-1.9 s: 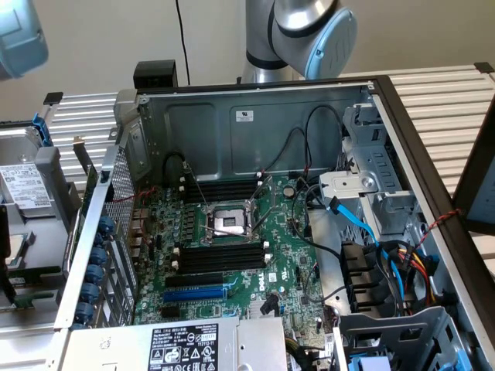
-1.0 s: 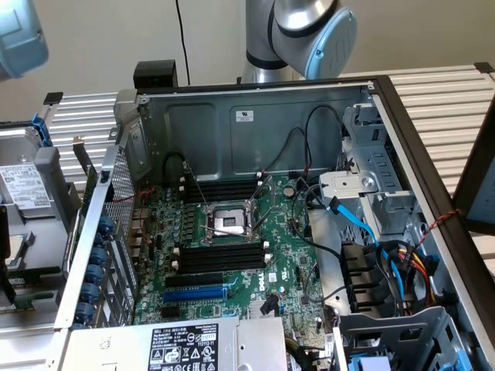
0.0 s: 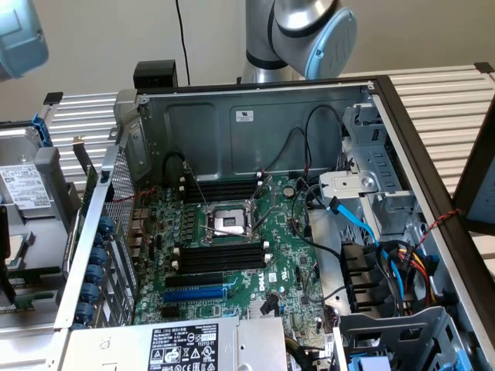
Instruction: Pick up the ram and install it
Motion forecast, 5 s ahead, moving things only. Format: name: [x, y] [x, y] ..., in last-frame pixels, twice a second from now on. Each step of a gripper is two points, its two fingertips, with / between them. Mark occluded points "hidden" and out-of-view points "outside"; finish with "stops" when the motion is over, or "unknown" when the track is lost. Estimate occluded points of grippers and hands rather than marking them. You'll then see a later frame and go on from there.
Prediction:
green RAM stick: [11, 301] [11, 301] [11, 300] [11, 300] [10, 298] [10, 296] [9, 294] [9, 293] [8, 287] [7, 281] [6, 274]
black gripper: [12, 303]/[13, 300] [12, 302]/[13, 299] [11, 301]/[12, 298] [11, 301]/[12, 298] [10, 299]/[10, 296] [8, 297]/[9, 294] [7, 295]/[8, 292] [6, 294]/[7, 291] outside outside outside

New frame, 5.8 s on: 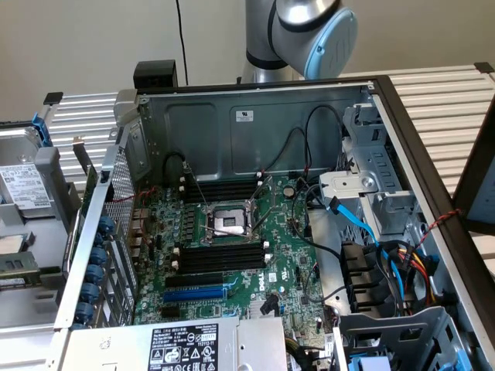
green RAM stick: [5, 264] [4, 250] [3, 238] [2, 224] [1, 210] [0, 195] [0, 181] [0, 166] [1, 156] [2, 151] [3, 151]

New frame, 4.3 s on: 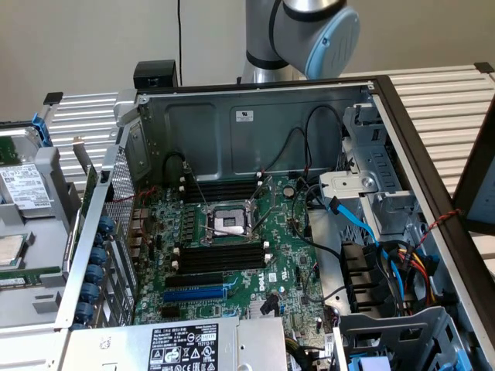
green RAM stick: [2, 151] [3, 151] [3, 150] [4, 150] [4, 149] [5, 148] [5, 148] [7, 148] [21, 146] [39, 145] [61, 142]
black gripper: outside outside outside outside outside outside outside [3, 146]/[8, 143] [18, 145]/[22, 141] [37, 142]/[41, 139] [58, 140]/[62, 137]

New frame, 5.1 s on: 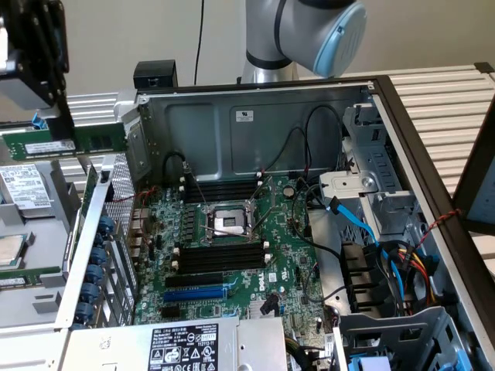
green RAM stick: [65, 141] [86, 139] [107, 138] [127, 136] [148, 134] [164, 132] [179, 130] [195, 129] [211, 127] stops
black gripper: [63, 139]/[67, 136] [83, 137]/[87, 134] [104, 135]/[107, 132] [125, 133]/[128, 130] [146, 131]/[148, 128] [162, 130]/[164, 127] [178, 128]/[180, 125] [194, 127]/[196, 124] [210, 125]/[211, 122] stops

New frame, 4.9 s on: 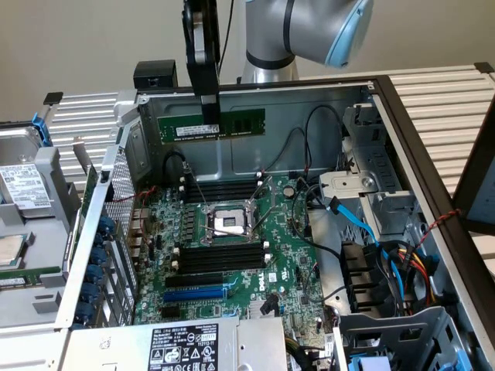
green RAM stick: [212, 126] [212, 128] [212, 132] [213, 138] [213, 145] [213, 151] [214, 154] [214, 156] [214, 158] stops
black gripper: [211, 124]/[212, 121] [211, 126]/[212, 123] [212, 130]/[212, 127] [212, 136]/[213, 133] [212, 143]/[213, 140] [213, 148]/[213, 145] [213, 152]/[214, 149] [213, 154]/[214, 151] [213, 156]/[214, 153] stops

